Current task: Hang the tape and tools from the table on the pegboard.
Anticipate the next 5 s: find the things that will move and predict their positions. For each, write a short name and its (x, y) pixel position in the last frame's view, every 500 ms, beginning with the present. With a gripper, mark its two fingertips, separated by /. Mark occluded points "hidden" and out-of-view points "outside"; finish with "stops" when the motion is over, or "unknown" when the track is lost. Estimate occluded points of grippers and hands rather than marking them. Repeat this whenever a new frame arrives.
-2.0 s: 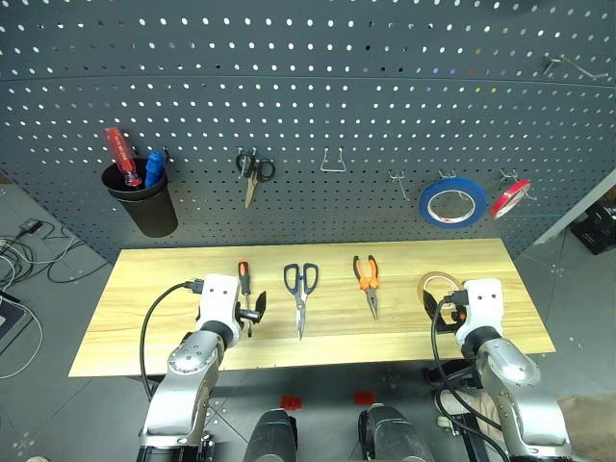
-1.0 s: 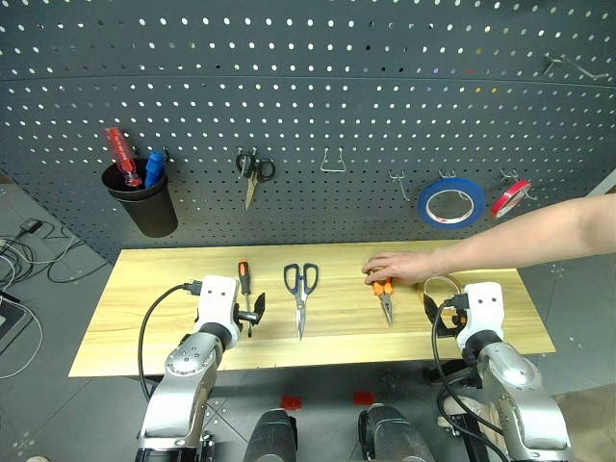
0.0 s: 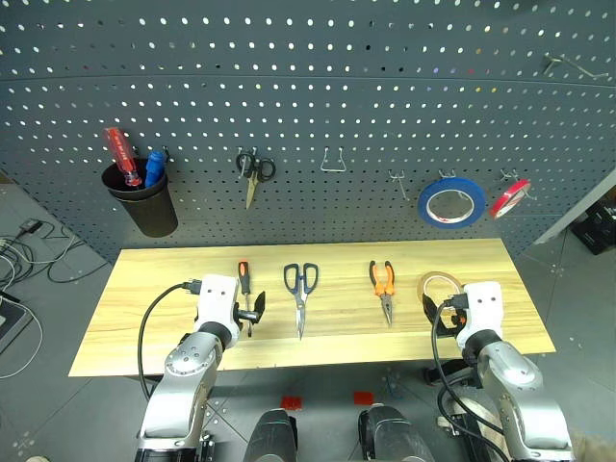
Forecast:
yellow tape roll: (440, 292) (443, 280) (446, 268) (449, 260) (451, 259) (455, 266) (457, 240) (434, 199) (421, 196) (408, 194) (408, 189)
orange-handled pliers: (383, 291) (385, 279) (385, 267) (387, 259) (387, 257) (385, 255) (385, 270) (388, 282) stops
blue-handled scissors: (300, 295) (298, 285) (296, 275) (295, 268) (295, 266) (292, 264) (297, 279) (302, 288) stops
orange and black screwdriver: (246, 294) (242, 283) (237, 273) (235, 266) (234, 264) (230, 264) (240, 276) (247, 286) stops
left gripper: (265, 291)/(205, 289) (330, 286)/(293, 265) (380, 288)/(361, 253) (399, 286)/(383, 250) (403, 282)/(388, 245) (389, 288)/(375, 248) (369, 249)/(340, 218) (369, 225)/(333, 198) (372, 235)/(337, 208) (375, 244)/(340, 217) (350, 295)/(324, 262)
right gripper: (423, 293)/(475, 291) (420, 286)/(471, 282) (417, 280)/(467, 274) (415, 270)/(464, 265) (426, 264)/(448, 262) (432, 273)/(442, 270) (423, 255)/(433, 249) (399, 218)/(412, 212) (389, 239)/(409, 223) (379, 259)/(406, 235) (369, 280)/(411, 261)

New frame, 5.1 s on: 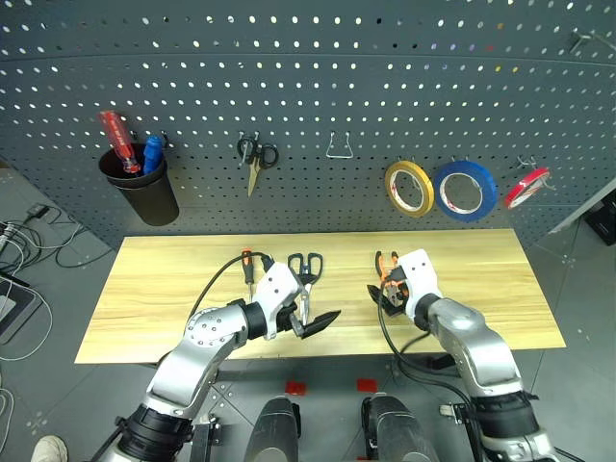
yellow tape roll: (409, 188) (408, 167) (408, 162) (410, 160) (408, 164) (404, 181) (408, 192) (415, 196) stops
orange-handled pliers: (388, 281) (387, 269) (389, 263) (390, 260) (385, 257) (367, 203) (353, 135) (346, 94) (352, 111) (356, 98) (345, 109)
blue-handled scissors: (305, 286) (299, 274) (298, 270) (297, 269) (297, 272) (299, 283) (304, 288) (308, 288) stops
orange and black screwdriver: (249, 283) (240, 272) (237, 269) (237, 268) (237, 271) (243, 282) (251, 287) (256, 286) stops
left gripper: (342, 311)/(319, 276) (350, 314)/(327, 277) (350, 314)/(326, 278) (350, 313)/(326, 277) (344, 301)/(317, 268) (334, 263)/(297, 235) (331, 221)/(285, 200) (330, 189)/(281, 172) (330, 185)/(280, 168) stops
right gripper: (368, 285)/(413, 269) (378, 262)/(417, 256) (378, 263)/(406, 258) (382, 262)/(399, 257) (375, 261)/(395, 253) (355, 210)/(382, 197) (339, 144)/(371, 130) (330, 104)/(364, 93) (336, 122)/(369, 112) (338, 106)/(372, 97) (327, 119)/(361, 110)

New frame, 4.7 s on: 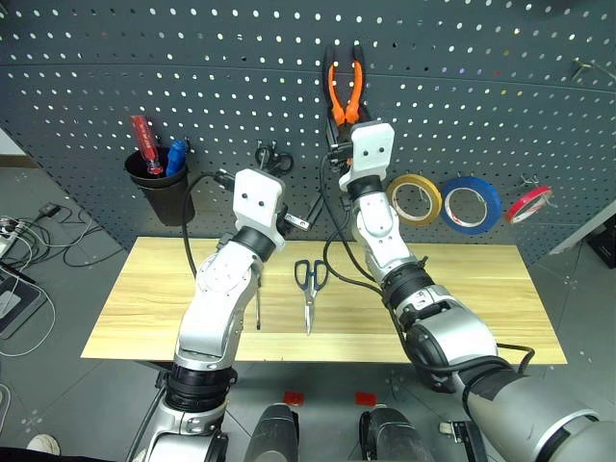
yellow tape roll: (414, 199) (415, 198) (420, 196) (420, 195) (421, 194) (421, 193) (420, 176) (421, 157) (424, 147) stops
orange-handled pliers: (346, 106) (345, 112) (349, 85) (352, 122) (356, 140) (360, 145) (354, 126) (347, 102) (347, 89) (347, 86) (344, 83)
blue-handled scissors: (309, 292) (310, 292) (313, 288) (314, 287) (314, 287) (314, 286) (307, 277) (302, 266) (301, 261) (305, 258) (303, 253)
orange and black screwdriver: (258, 289) (259, 288) (260, 284) (261, 283) (261, 282) (261, 281) (251, 272) (242, 261) (239, 256) stops
left gripper: (325, 184)/(276, 167) (325, 184)/(276, 167) (328, 173)/(275, 153) (327, 176)/(275, 155) (325, 200)/(272, 183) (324, 239)/(268, 228) (318, 273)/(260, 270) (313, 284)/(255, 284) (307, 278)/(282, 277) (303, 275)/(293, 273) (297, 270)/(289, 268)
right gripper: (327, 115)/(362, 105) (327, 121)/(361, 113) (330, 93)/(367, 85) (328, 124)/(370, 115) (336, 170)/(378, 156) (350, 228)/(388, 204) (353, 276)/(382, 242) (349, 287)/(374, 251) (351, 283)/(377, 250) (352, 281)/(378, 248) (350, 276)/(377, 244)

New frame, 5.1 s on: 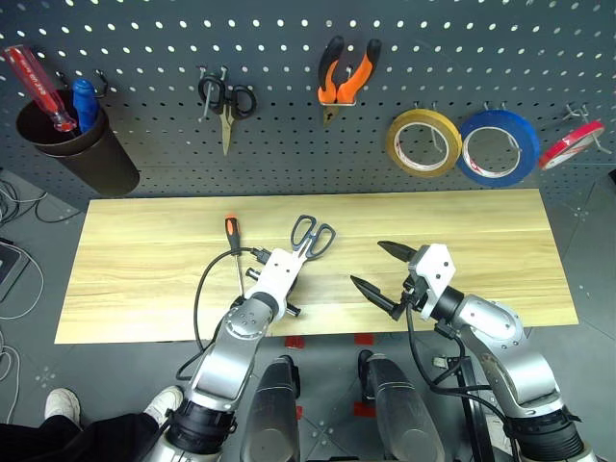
yellow tape roll: (423, 143) (422, 157) (422, 173) (425, 184) (427, 194) (426, 195) (425, 195) (425, 192) (427, 179) (436, 159) (441, 150)
orange-handled pliers: (344, 83) (349, 101) (356, 120) (363, 135) (370, 147) (369, 148) (368, 148) (366, 146) (365, 128) (367, 100) (370, 87)
blue-handled scissors: (302, 252) (297, 237) (289, 216) (276, 200) (261, 186) (268, 190) (273, 193) (284, 168) (276, 153) (261, 129) (258, 120)
orange and black screwdriver: (236, 255) (242, 262) (249, 269) (257, 274) (264, 277) (264, 278) (264, 279) (261, 278) (257, 269) (251, 256) (250, 250)
left gripper: (295, 269)/(288, 267) (287, 258)/(279, 255) (278, 243)/(269, 239) (266, 230)/(258, 227) (253, 219)/(244, 217) (260, 223)/(251, 220) (267, 227)/(253, 222) (277, 243)/(226, 226) (259, 254)/(201, 247) (260, 249)/(208, 247) (262, 240)/(216, 238)
right gripper: (349, 275)/(376, 243) (357, 258)/(388, 228) (360, 246)/(394, 217) (358, 242)/(393, 210) (356, 237)/(392, 204) (357, 235)/(393, 203) (357, 233)/(395, 202) (353, 238)/(390, 208) (330, 244)/(363, 209) (322, 243)/(349, 208) (322, 254)/(347, 219)

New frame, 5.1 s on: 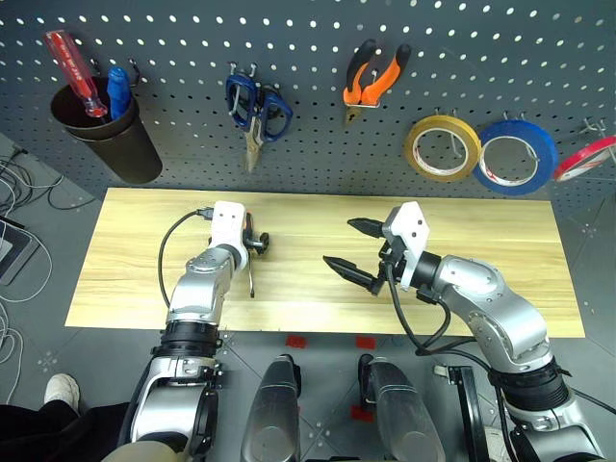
yellow tape roll: (442, 148) (436, 146) (433, 150) (433, 167) (436, 186) (442, 193) (441, 193) (441, 193) (439, 194) (436, 194) (434, 195)
orange-handled pliers: (371, 85) (364, 83) (363, 89) (368, 110) (378, 135) (379, 142) (378, 142) (378, 142) (378, 142) (378, 143) (377, 147)
blue-handled scissors: (257, 118) (253, 117) (253, 122) (267, 139) (286, 157) (288, 159) (288, 159) (288, 159) (290, 161) (293, 163) (292, 167)
orange and black screwdriver: (249, 249) (243, 251) (238, 246) (218, 183) (179, 71) (153, 37) (167, 81) (171, 115) (172, 128) (172, 129) (175, 134)
left gripper: (263, 239)/(218, 236) (252, 236)/(240, 235) (249, 231)/(238, 228) (229, 173)/(218, 171) (186, 70)/(173, 68) (160, 35)/(146, 34) (174, 76)/(161, 75) (189, 88)/(140, 86) (218, 101)/(148, 94) (273, 128)/(197, 112) (287, 242)/(229, 232)
right gripper: (322, 256)/(346, 221) (325, 256)/(349, 221) (327, 244)/(354, 211) (328, 214)/(363, 182) (322, 169)/(362, 141) (309, 136)/(352, 112) (311, 137)/(354, 112) (312, 137)/(355, 113) (321, 143)/(365, 120) (344, 158)/(390, 136) (395, 227)/(447, 218)

